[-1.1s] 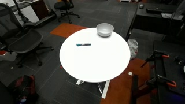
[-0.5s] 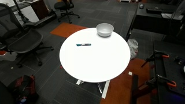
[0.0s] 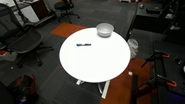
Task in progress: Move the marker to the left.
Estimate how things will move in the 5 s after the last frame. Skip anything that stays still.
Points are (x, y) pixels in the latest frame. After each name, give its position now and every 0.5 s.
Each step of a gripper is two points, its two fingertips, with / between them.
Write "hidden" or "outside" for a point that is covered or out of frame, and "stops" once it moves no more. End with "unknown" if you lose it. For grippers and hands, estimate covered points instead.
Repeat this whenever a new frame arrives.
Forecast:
gripper: (158, 22)/(166, 33) (125, 19)/(127, 29) (104, 26)/(105, 35) (93, 28)/(93, 36) (88, 32)/(87, 40) (87, 35)/(86, 42) (86, 37)/(85, 44) (86, 41)/(85, 47) (86, 42)/(85, 48) (85, 45)/(85, 47) (84, 45)/(84, 47)

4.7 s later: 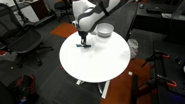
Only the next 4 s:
teal-capped marker: (84, 46) (81, 46) (79, 49) (79, 55) (79, 59) (79, 61) (79, 64) stops
gripper: (85, 45)/(85, 46) (83, 45)/(82, 47) (80, 48)/(80, 49) (80, 54)/(80, 55) (80, 60)/(80, 62) (80, 63)/(80, 65) (80, 62)/(80, 67) (75, 52)/(75, 62) (74, 45)/(75, 56)

